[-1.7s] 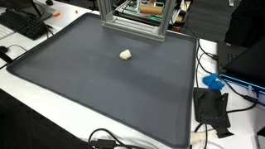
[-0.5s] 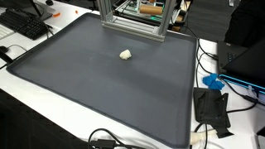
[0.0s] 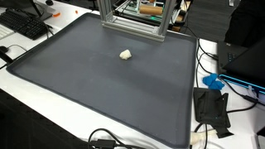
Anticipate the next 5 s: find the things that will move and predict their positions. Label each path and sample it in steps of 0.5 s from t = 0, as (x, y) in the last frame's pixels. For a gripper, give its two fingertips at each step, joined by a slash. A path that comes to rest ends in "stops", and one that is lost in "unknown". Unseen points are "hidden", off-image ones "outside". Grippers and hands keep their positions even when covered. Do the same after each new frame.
wooden roller with handle: (151, 7) (151, 7) (150, 7) (150, 7) (150, 7) (150, 7) (149, 6) (148, 5) (142, 6) (137, 11) (135, 22)

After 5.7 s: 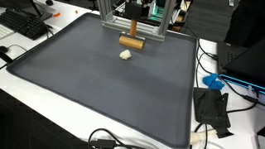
white dough: (125, 55) (125, 55) (123, 58) (121, 60) (119, 61) (117, 62) (117, 62) (117, 62) (118, 62) stops
wooden roller with handle: (132, 37) (129, 43) (125, 46) (123, 47) (121, 49) (119, 50) (117, 52) (115, 55) (118, 53) (120, 52) (123, 50)
robot gripper: (130, 14)/(140, 16) (125, 21)/(136, 24) (122, 25)/(132, 28) (120, 26)/(130, 29) (118, 27)/(128, 30) (116, 28)/(126, 31) (114, 30)/(124, 34) (113, 33)/(122, 37) (115, 32)/(125, 35) (117, 30)/(127, 34) (119, 29)/(129, 32)

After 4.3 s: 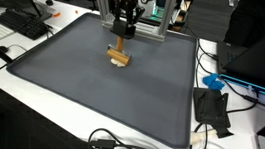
wooden roller with handle: (119, 52) (122, 50) (122, 51) (121, 53) (121, 55) (121, 58) (121, 59) (121, 58) (122, 57) (124, 56) (128, 54)
robot gripper: (116, 31)/(126, 34) (119, 29)/(128, 33) (119, 30)/(129, 33) (119, 32)/(128, 35) (118, 34)/(128, 37) (118, 35)/(128, 38) (118, 36)/(128, 39) (119, 35)/(129, 39) (120, 35)/(130, 39) (122, 34)/(131, 38) (125, 33)/(135, 37)

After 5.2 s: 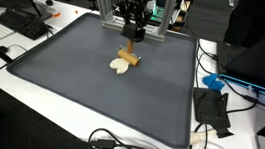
wooden roller with handle: (129, 54) (125, 57) (121, 62) (119, 65) (120, 63) (122, 59) (124, 55) (124, 54) (120, 56) (112, 60) (110, 62)
robot gripper: (127, 33)/(136, 37) (123, 36)/(133, 40) (120, 39)/(130, 44) (119, 41)/(129, 45) (119, 40)/(129, 44) (120, 37)/(131, 41) (122, 34)/(132, 38) (122, 33)/(131, 37) (119, 35)/(127, 39) (113, 38)/(122, 43) (111, 39)/(119, 44)

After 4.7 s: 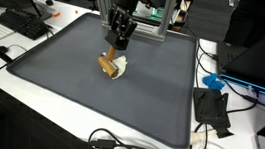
wooden roller with handle: (109, 62) (111, 62) (115, 60) (120, 57) (124, 54) (127, 51) (122, 55) (115, 60) (114, 60) (114, 61) (116, 59)
robot gripper: (111, 39)/(119, 44) (111, 39)/(119, 44) (114, 37)/(122, 42) (118, 35)/(127, 39) (122, 33)/(131, 37) (125, 31)/(134, 36) (120, 33)/(129, 38) (115, 37)/(124, 42) (114, 37)/(123, 42) (113, 38)/(121, 43) (115, 36)/(123, 41)

